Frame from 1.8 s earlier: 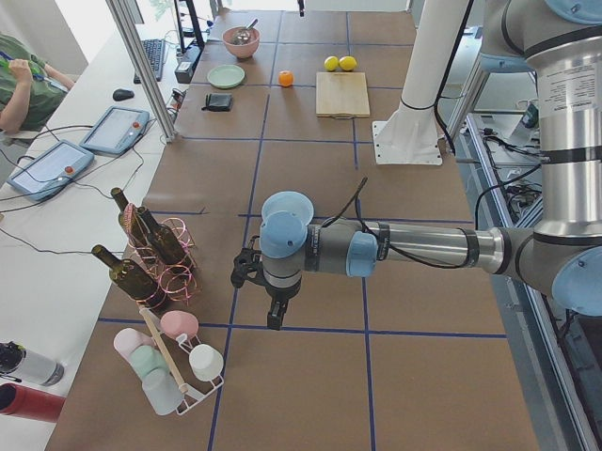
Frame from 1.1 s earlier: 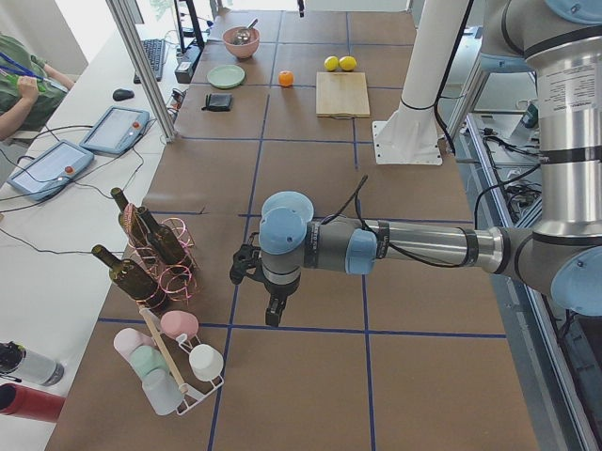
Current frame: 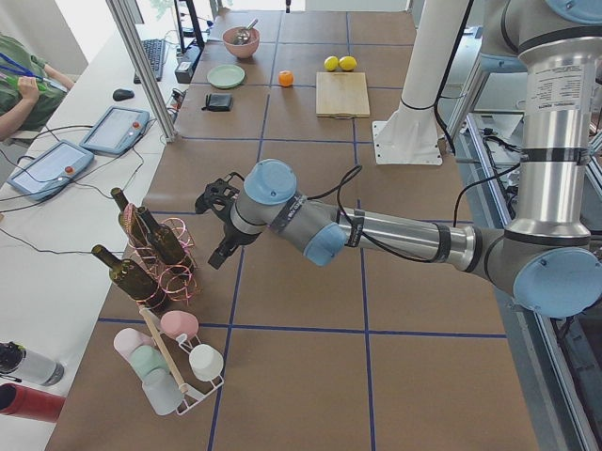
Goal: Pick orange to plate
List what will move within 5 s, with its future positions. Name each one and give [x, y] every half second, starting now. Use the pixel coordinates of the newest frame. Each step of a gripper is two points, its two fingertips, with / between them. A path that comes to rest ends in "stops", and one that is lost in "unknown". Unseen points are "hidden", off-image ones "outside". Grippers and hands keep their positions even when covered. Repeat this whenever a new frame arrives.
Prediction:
light blue plate: [287, 211] [287, 211] [287, 211] [287, 211] [287, 211] [285, 204] [279, 181] [274, 158] [272, 141] [281, 138] [286, 136]
robot's left gripper: [218, 261]/[240, 236] [248, 245]/[262, 219] [271, 240]/[274, 216] [278, 240]/[279, 222] [280, 241]/[280, 224] [281, 237]/[281, 231] [280, 224]/[280, 223] [269, 185]/[269, 185] [275, 154]/[275, 154] [284, 150]/[284, 149] [287, 154]/[286, 145]

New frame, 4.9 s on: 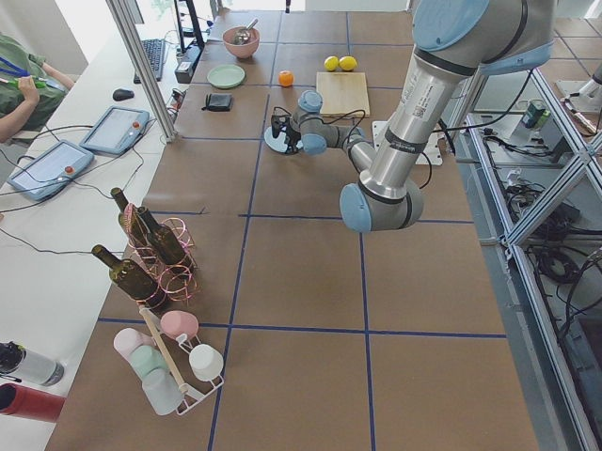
orange: [285, 78] [285, 78] [285, 78] [285, 78] [285, 78] [285, 78] [285, 78] [285, 78] [285, 78] [281, 83] [277, 91]
robot's left gripper: [287, 153]/[286, 146] [279, 158]/[281, 140] [244, 184]/[256, 166] [229, 267]/[245, 240] [262, 336]/[271, 301] [266, 339]/[275, 305] stops
robot's right gripper: [288, 15]/[288, 7] [288, 15]/[288, 7] [286, 17]/[283, 10] [286, 25]/[281, 19] [289, 37]/[284, 30] [291, 65]/[286, 56] [290, 78]/[286, 67] [291, 82]/[286, 71] [290, 87]/[285, 76] [287, 88]/[283, 79] [278, 96]/[276, 87]

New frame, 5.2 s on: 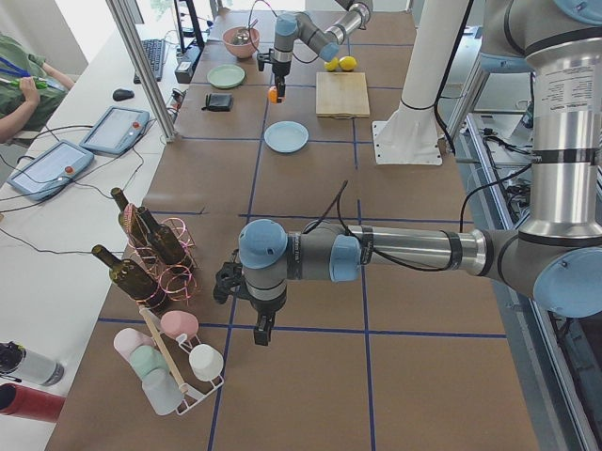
orange: [275, 94] [276, 120] [280, 130] stops
robot's right gripper: [279, 105]/[277, 96] [279, 132]/[279, 121] [284, 141]/[283, 129] [283, 139]/[282, 124] [268, 99]/[266, 87] [267, 38]/[260, 29] [280, 10]/[273, 1] [305, 6]/outside [312, 9]/[309, 1] stops

